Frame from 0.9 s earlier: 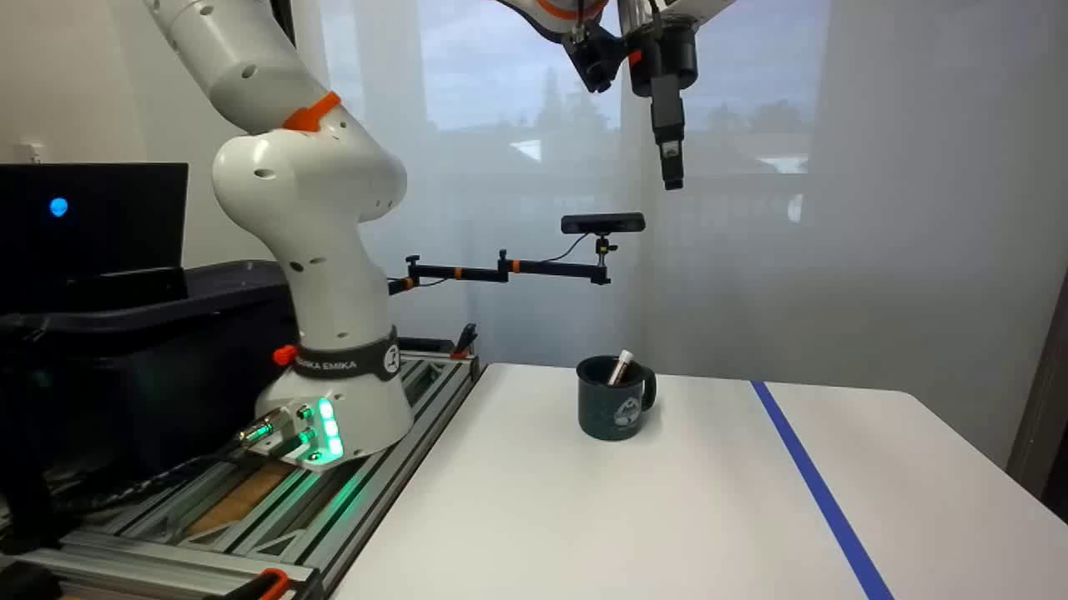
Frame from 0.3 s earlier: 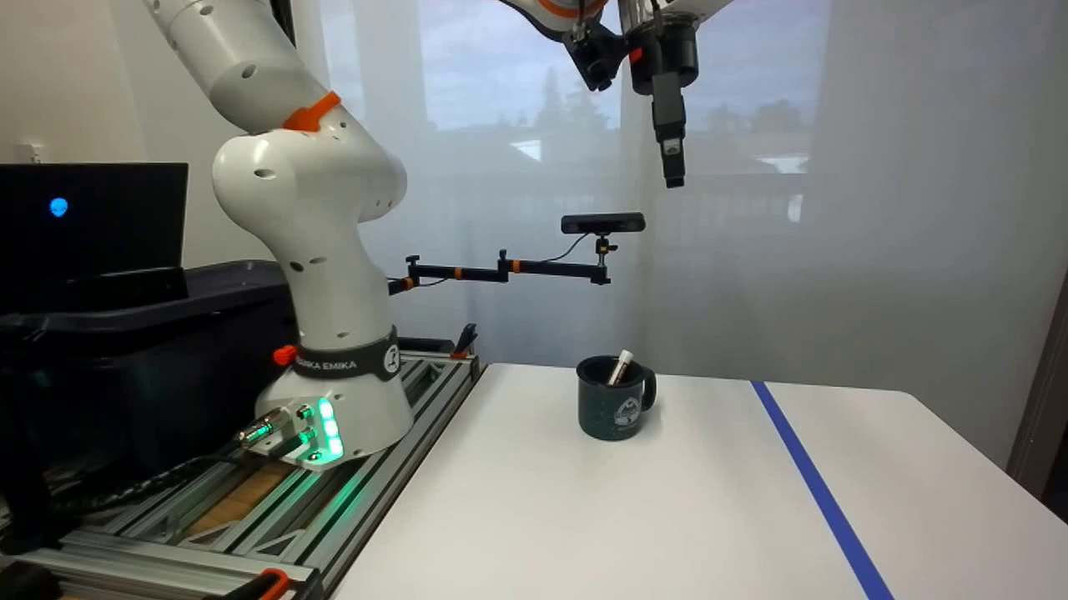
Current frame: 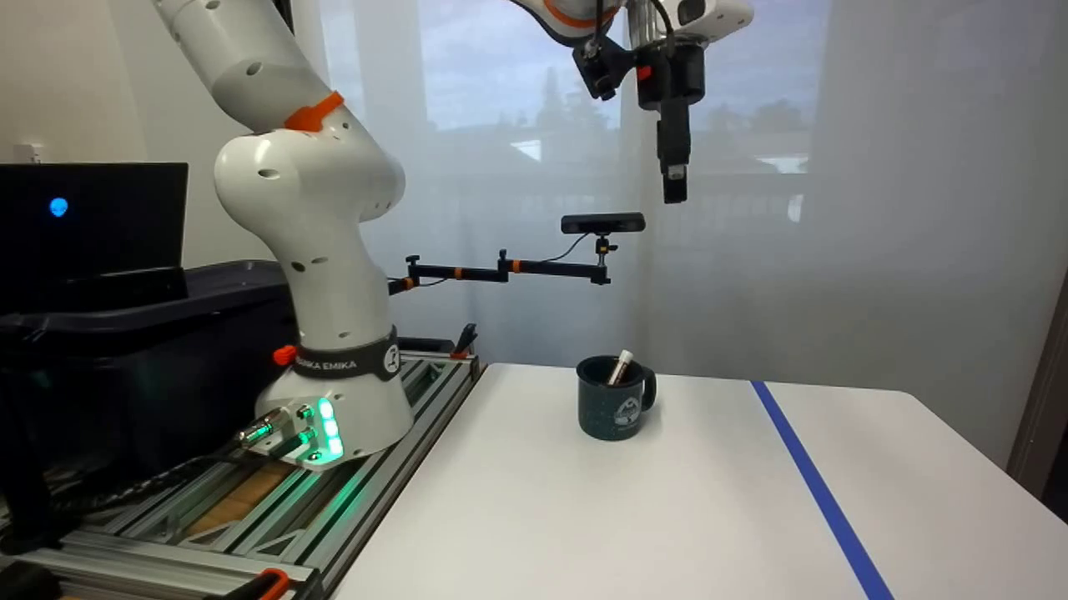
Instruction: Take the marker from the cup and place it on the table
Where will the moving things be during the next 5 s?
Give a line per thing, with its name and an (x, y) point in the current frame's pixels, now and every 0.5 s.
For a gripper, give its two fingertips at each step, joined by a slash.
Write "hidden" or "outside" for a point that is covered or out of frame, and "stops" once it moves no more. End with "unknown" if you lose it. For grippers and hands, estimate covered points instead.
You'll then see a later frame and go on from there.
red Expo marker: (609, 387) (609, 387) (609, 387) (609, 387) (609, 387) (609, 387) (612, 387) (608, 368) (604, 349) (599, 362) (594, 396)
gripper: (679, 201)/(674, 204) (666, 276)/(646, 257) (658, 289)/(636, 268) (637, 326)/(608, 305) (647, 337)/(612, 320) (648, 362)/(617, 343) (636, 366)/(625, 358) (634, 364)/(626, 358) (631, 337)/(623, 331) (635, 315)/(630, 308) (623, 359)/(621, 350)

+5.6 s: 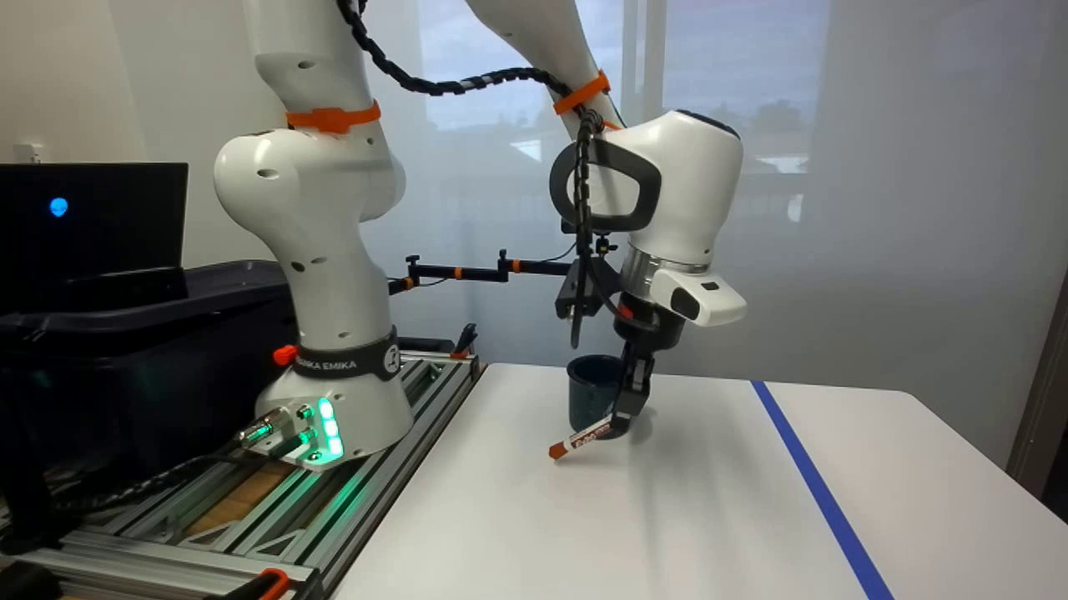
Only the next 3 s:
red Expo marker: (587, 437) (597, 447) (606, 458) (614, 468) stops
gripper: (618, 428)/(618, 418) (634, 466)/(634, 456) (670, 466)/(665, 441) (679, 430)/(669, 396) (666, 371)/(659, 343) (658, 344)/(652, 320) (657, 345)/(651, 320)

